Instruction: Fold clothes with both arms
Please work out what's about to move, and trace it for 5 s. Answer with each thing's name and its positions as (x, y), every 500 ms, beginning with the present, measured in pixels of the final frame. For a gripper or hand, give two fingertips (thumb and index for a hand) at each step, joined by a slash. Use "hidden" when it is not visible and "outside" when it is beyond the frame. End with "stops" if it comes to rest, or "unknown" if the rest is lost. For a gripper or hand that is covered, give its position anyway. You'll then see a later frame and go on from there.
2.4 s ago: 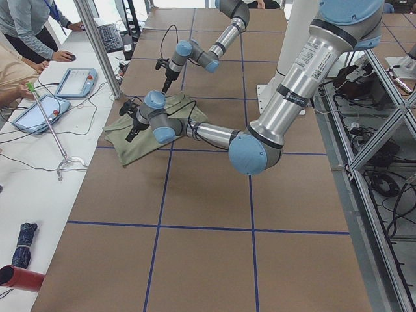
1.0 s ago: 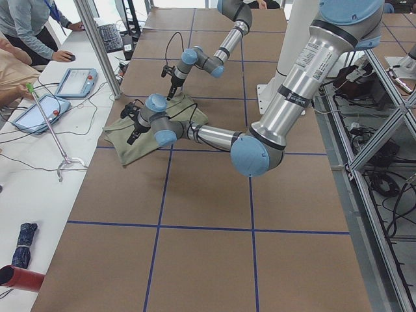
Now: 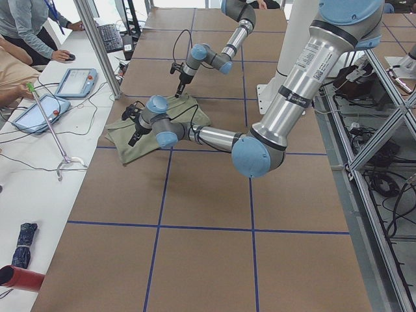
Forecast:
olive green shirt: (156, 127) (173, 117) (187, 108) (194, 105) (196, 103) stops
hand of person in grey on the left: (67, 53)/(72, 55) (80, 48)/(85, 51) (89, 45)/(94, 48) (91, 47)/(94, 52) (91, 48)/(94, 53) (91, 48)/(94, 53) (91, 48)/(94, 53) (92, 40)/(97, 43) (94, 33)/(100, 34) (96, 32)/(102, 34) (98, 32)/(104, 33)
hand of person in grey on the right: (81, 30)/(86, 28) (81, 27)/(86, 26) (81, 25)/(86, 24) outside outside outside (84, 29)/(89, 29) (93, 28)/(98, 28) (101, 27)/(106, 27) stops
robot's right gripper: (176, 98)/(176, 97) (192, 93)/(192, 93) (216, 82)/(216, 82) (224, 83)/(224, 82) (211, 85)/(211, 79) (198, 94)/(198, 84) (199, 96)/(198, 88) (201, 97)/(199, 89) (201, 93)/(200, 91) (202, 86)/(202, 86) (204, 82)/(203, 77)

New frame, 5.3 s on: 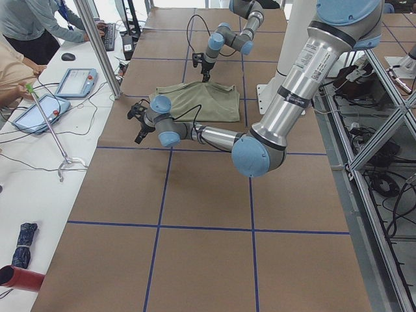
robot's right gripper: (204, 82)/(202, 73) (216, 88)/(215, 78) (224, 92)/(224, 82) (224, 88)/(224, 84) (224, 78)/(224, 78) (222, 85)/(222, 82) (219, 94)/(221, 87) (219, 93)/(220, 87) (220, 89)/(220, 87) (222, 83)/(222, 82) (222, 83)/(222, 80)

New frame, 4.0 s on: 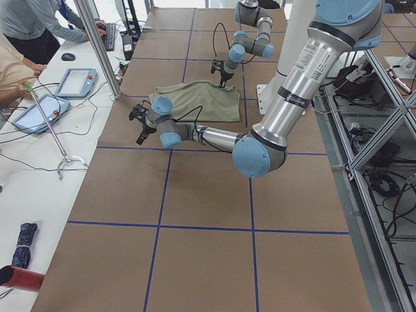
robot's right gripper: (220, 88)/(220, 87) (222, 82)/(222, 82) (222, 83)/(222, 79) (221, 86)/(221, 75) (202, 86)/(201, 75) (185, 88)/(183, 77) (185, 88)/(182, 77) stops

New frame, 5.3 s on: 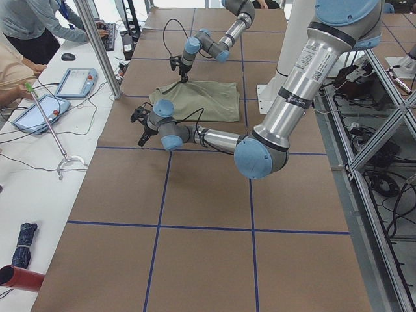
hand of person in grey on the left: (102, 31)/(109, 33) (97, 34)/(104, 36) (93, 36)/(99, 38) (89, 38)/(95, 40) stops
robot's right gripper: (182, 83)/(180, 76) (178, 77)/(177, 69) (174, 79)/(173, 68) (169, 83)/(168, 73) (165, 87)/(165, 76) (164, 87)/(163, 76) (162, 87)/(161, 77) (159, 87)/(159, 78) (160, 88)/(160, 81) (160, 86)/(160, 84) (156, 81)/(156, 80)

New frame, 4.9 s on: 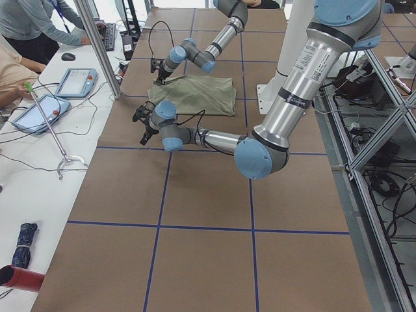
hand of person in grey on the left: (90, 39)/(96, 41) (87, 38)/(93, 40) (84, 38)/(90, 40) (79, 43)/(85, 45) (73, 49)/(79, 51) (69, 54)/(74, 56) (69, 54)/(74, 56) (69, 54)/(74, 56) (67, 52)/(71, 54) (65, 48)/(67, 51) (69, 44)/(72, 48)
hand of person in grey on the right: (101, 28)/(106, 27) (100, 27)/(105, 26) (99, 26)/(104, 25) (94, 29)/(99, 28) (87, 32)/(93, 32) (82, 35)/(88, 35) stops
robot's left gripper: (143, 142)/(151, 129) (144, 141)/(152, 129) (144, 141)/(153, 128) (152, 136)/(160, 122) (183, 122)/(186, 106) (211, 116)/(210, 102) (226, 114)/(224, 104) (231, 116)/(230, 106) (231, 115)/(230, 108) (229, 109)/(229, 108) (229, 107)/(229, 107)
robot's right gripper: (157, 83)/(157, 82) (154, 74)/(154, 74) (156, 79)/(155, 74) (168, 81)/(167, 73) (195, 78)/(197, 73) (209, 74)/(213, 70) (212, 75)/(216, 71) (214, 76)/(218, 72) (215, 77)/(219, 73) (217, 82)/(222, 79) (219, 83)/(225, 80)

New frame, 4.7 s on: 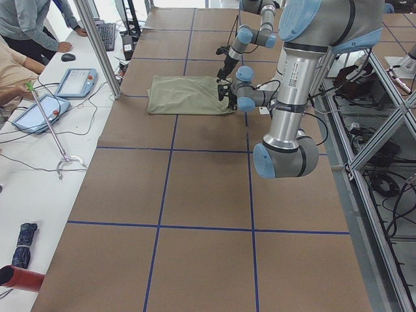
olive green shirt: (192, 96) (192, 96) (192, 96) (192, 96) (192, 96) (195, 93) (207, 93) (211, 95) (208, 98) (205, 100) (203, 101)
reacher tool with green handle: (51, 129) (47, 121) (44, 112) (45, 113) stops
hand of person in tan on the left: (29, 87)/(32, 93) (24, 79)/(29, 85) (20, 72)/(25, 78) (24, 75)/(29, 80) (28, 77)/(32, 82) stops
hand of person in tan on the right: (42, 67)/(46, 69) (36, 71)/(38, 76) (31, 74)/(31, 82) (31, 73)/(33, 80) stops
robot's left gripper: (229, 108)/(229, 107) (229, 107)/(229, 107) (229, 107)/(229, 107) (229, 107)/(228, 107) (229, 106)/(229, 106) (235, 90)/(235, 89) (245, 69)/(245, 68) (226, 81)/(226, 81) (206, 97)/(206, 96) (193, 101)/(193, 100) (188, 107)/(188, 107)
robot's right gripper: (217, 83)/(223, 80) (222, 85)/(228, 80) (225, 87)/(231, 83) (226, 88)/(231, 84) (228, 87)/(228, 87) (228, 74)/(229, 74) (235, 56)/(236, 56) (225, 65)/(225, 65) (205, 76)/(205, 75) (194, 80)/(195, 79) (189, 83)/(189, 82)

